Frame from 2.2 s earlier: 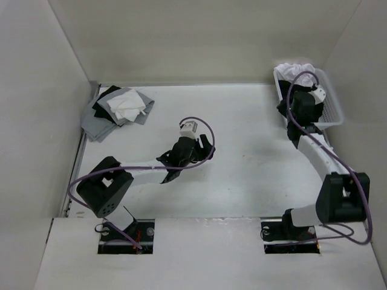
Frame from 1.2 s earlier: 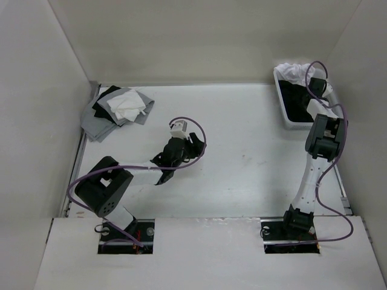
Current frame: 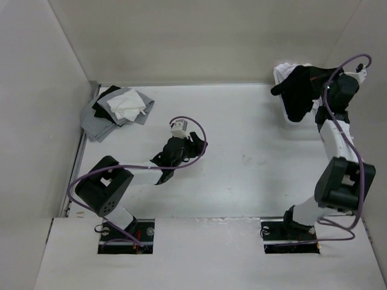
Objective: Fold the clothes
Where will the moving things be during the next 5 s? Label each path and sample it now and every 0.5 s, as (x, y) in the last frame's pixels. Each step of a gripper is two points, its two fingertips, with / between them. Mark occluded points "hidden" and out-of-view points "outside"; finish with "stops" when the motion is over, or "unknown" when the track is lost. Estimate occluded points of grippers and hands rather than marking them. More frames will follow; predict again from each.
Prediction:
black tank top: (297, 92) (255, 105) (218, 133) (203, 150) (203, 150) (203, 150) (208, 146) (211, 142) (213, 138) (200, 114) (196, 111)
robot's left gripper: (197, 143)/(207, 143) (183, 136)/(193, 134) (144, 135)/(152, 129) (174, 163)/(180, 162) (177, 170)/(187, 170) (193, 167)/(204, 169) (200, 164)/(202, 164) (150, 116)/(151, 116) (150, 108)/(152, 107) (149, 53)/(151, 52) (151, 105)/(154, 104)
robot's right gripper: (312, 67)/(312, 67) (275, 58)/(275, 58) (214, 101)/(215, 101) (224, 134)/(224, 134) (232, 173)/(238, 175) (233, 174)/(233, 174) (232, 169)/(232, 169) (269, 113)/(269, 113) (279, 94)/(279, 94) (252, 26)/(252, 26) (240, 111)/(240, 111)

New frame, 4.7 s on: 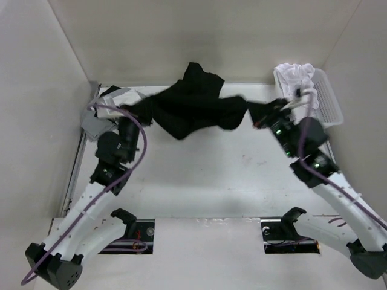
black tank top: (195, 105) (197, 116) (199, 128) (200, 133) (200, 133) (198, 133) (195, 133) (196, 133) (206, 147) (200, 136) (199, 156)
robot's left gripper: (149, 97)/(151, 96) (144, 149)/(151, 146) (166, 160)/(171, 159) (165, 162)/(170, 161) (162, 171)/(168, 169) (155, 153)/(157, 152) (143, 153)/(145, 152) (141, 147)/(143, 146) (139, 146)/(141, 145) (142, 136)/(143, 136) (137, 136)/(138, 135)
robot's right gripper: (245, 101)/(245, 101) (235, 171)/(240, 172) (238, 166)/(239, 166) (234, 166)/(238, 167) (232, 166)/(236, 167) (234, 158)/(239, 160) (224, 136)/(226, 137) (233, 129)/(233, 129) (243, 138)/(243, 138) (238, 120)/(238, 120) (244, 142)/(244, 142)

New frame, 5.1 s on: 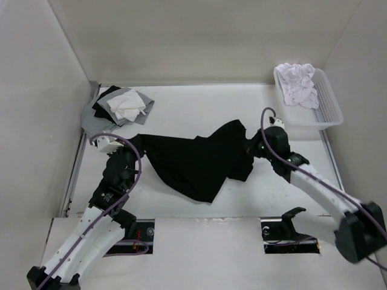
black tank top: (200, 160) (199, 147) (198, 144) (202, 136) (208, 122) (209, 118) (196, 132) (193, 96) (197, 80) (198, 139) (198, 137)
robot's left gripper: (137, 136)/(138, 135) (141, 150)/(143, 149) (146, 153)/(147, 152) (146, 153)/(147, 152) (143, 129)/(144, 128) (64, 85)/(64, 84) (127, 73)/(128, 72) (130, 36)/(132, 35) (138, 95)/(139, 95) (146, 160)/(147, 160) (152, 130)/(153, 129)
robot's right gripper: (244, 144)/(244, 144) (229, 104)/(232, 106) (232, 162)/(236, 164) (228, 162)/(229, 162) (240, 127)/(240, 127) (340, 71)/(340, 71) (246, 68)/(246, 68) (249, 25)/(249, 25) (254, 102)/(254, 102) (241, 185)/(241, 185) (241, 140)/(241, 140)

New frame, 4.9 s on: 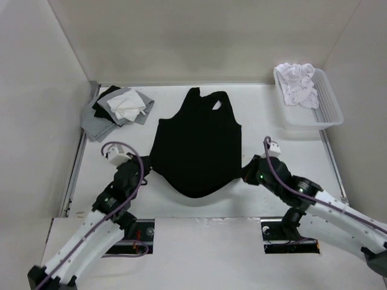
black tank top: (198, 145) (199, 113) (201, 109) (201, 109) (201, 109) (201, 109) (199, 110) (199, 113) (199, 120) (200, 157) (199, 161)
robot's left gripper: (147, 157)/(148, 156) (156, 75)/(158, 73) (150, 119)/(155, 114) (154, 131)/(158, 124) (156, 126)/(158, 123) (156, 125)/(157, 124) (155, 128)/(156, 127) (155, 129)/(155, 127) (149, 114)/(149, 113) (135, 121)/(135, 121) (149, 125)/(150, 124)
robot's right gripper: (238, 170)/(238, 170) (244, 78)/(244, 78) (238, 116)/(238, 116) (233, 127)/(233, 127) (232, 127)/(235, 128) (238, 131)/(241, 134) (240, 134)/(243, 136) (239, 133)/(239, 133) (250, 121)/(250, 121) (270, 128)/(270, 128) (243, 123)/(243, 123)

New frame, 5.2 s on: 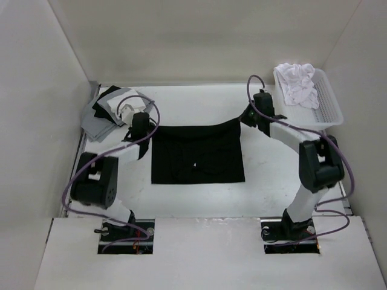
black tank top: (198, 153) (199, 148) (200, 153) (201, 156) (201, 158) (201, 158) (201, 158) (201, 158) (201, 158) (192, 158) (190, 158)
robot's left gripper: (152, 124)/(153, 123) (151, 117)/(152, 116) (149, 134)/(150, 133) (148, 151)/(149, 150) (144, 159)/(146, 156) (186, 161)/(189, 160) (171, 167)/(173, 165) (157, 154)/(160, 152) (193, 166)/(196, 164) (179, 162)/(181, 161) (181, 160)/(184, 158)
robot's right gripper: (239, 118)/(239, 118) (245, 117)/(245, 117) (253, 142)/(253, 142) (250, 161)/(250, 161) (249, 169)/(252, 171) (237, 165)/(237, 165) (229, 170)/(229, 170) (239, 156)/(241, 157) (249, 159)/(255, 163) (240, 161)/(246, 166) (233, 162)/(234, 163)

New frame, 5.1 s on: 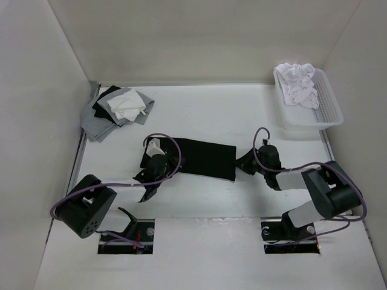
black tank top: (190, 158) (201, 159) (202, 158) (196, 156) (190, 154) (189, 156) (189, 156) (187, 157) (184, 160) (174, 173) (174, 173)
robot's left gripper: (181, 160)/(184, 158) (204, 165)/(206, 164) (210, 176)/(212, 176) (189, 157)/(191, 157) (159, 154)/(161, 153) (172, 156)/(174, 155) (169, 147)/(171, 146) (164, 149)/(166, 148) (161, 148)/(163, 147) (156, 147)/(158, 146) (164, 166)/(166, 165)
robot's right gripper: (233, 162)/(233, 163) (241, 163)/(241, 163) (254, 157)/(254, 157) (217, 141)/(217, 141) (171, 141)/(173, 141) (185, 145)/(185, 145) (182, 149)/(185, 150) (181, 151)/(183, 152) (173, 158)/(173, 158) (167, 176)/(172, 175) (174, 179)/(175, 179)

